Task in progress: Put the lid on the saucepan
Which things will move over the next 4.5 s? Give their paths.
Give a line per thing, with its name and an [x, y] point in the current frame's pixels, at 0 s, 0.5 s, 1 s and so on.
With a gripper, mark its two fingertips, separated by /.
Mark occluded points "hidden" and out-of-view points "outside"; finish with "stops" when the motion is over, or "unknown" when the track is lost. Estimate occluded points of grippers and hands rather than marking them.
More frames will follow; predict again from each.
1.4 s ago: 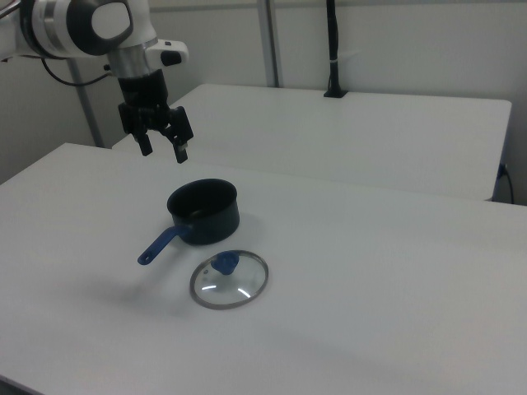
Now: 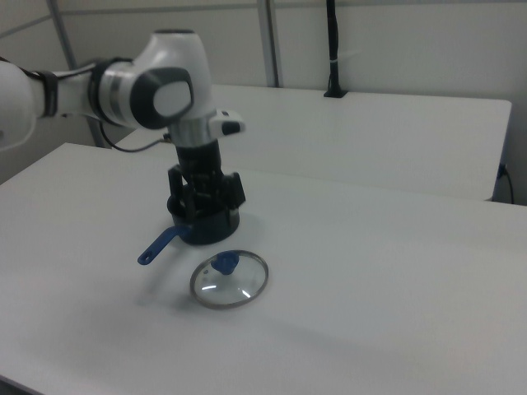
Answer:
glass lid with blue knob: [229, 279] [229, 279] [229, 279] [229, 263] [230, 235] [231, 207] [222, 194] [207, 191] [202, 195] [202, 197]
gripper: [231, 223]/[194, 216] [249, 263]/[214, 254] [249, 266]/[217, 256] [240, 271]/[214, 263] [243, 262]/[222, 256] [251, 203]/[230, 196] [212, 176]/[193, 171] [210, 180]/[192, 174] [210, 183]/[191, 178] [215, 186]/[187, 179]

